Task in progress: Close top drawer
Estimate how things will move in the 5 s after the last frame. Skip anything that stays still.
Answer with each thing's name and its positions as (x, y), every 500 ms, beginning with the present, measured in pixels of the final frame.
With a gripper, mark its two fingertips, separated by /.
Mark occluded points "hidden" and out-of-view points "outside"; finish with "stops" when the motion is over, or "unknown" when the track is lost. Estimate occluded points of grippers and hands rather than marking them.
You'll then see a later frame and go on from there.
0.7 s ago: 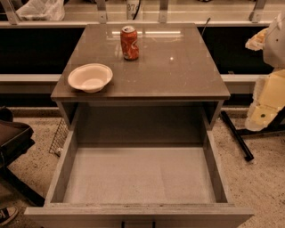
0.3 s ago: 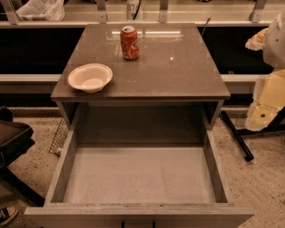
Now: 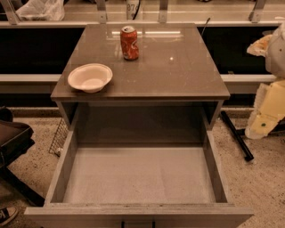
grey top drawer: (140, 166) (140, 166) (140, 166) (140, 166) (140, 166) (140, 166) (140, 166) (140, 162) (140, 159) (140, 151) (140, 141)
robot gripper with yellow fingers: (248, 51)/(249, 136) (248, 93)/(244, 151) (246, 140)/(242, 168) (244, 183)/(243, 189) (247, 213)/(246, 218) (237, 215)/(236, 220) (226, 216)/(225, 221) (218, 214)/(217, 219) (209, 212)/(208, 217) (202, 203)/(201, 208) (195, 188)/(194, 192)

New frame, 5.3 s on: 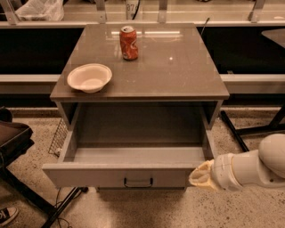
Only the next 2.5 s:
grey top drawer: (140, 134) (140, 123) (140, 110) (140, 110) (140, 110) (140, 105)
robot gripper with yellow fingers: (190, 177)/(189, 181) (183, 162)/(183, 166) (176, 151)/(175, 155) (178, 149)/(177, 152) (184, 142)/(183, 145) (189, 135)/(188, 138)

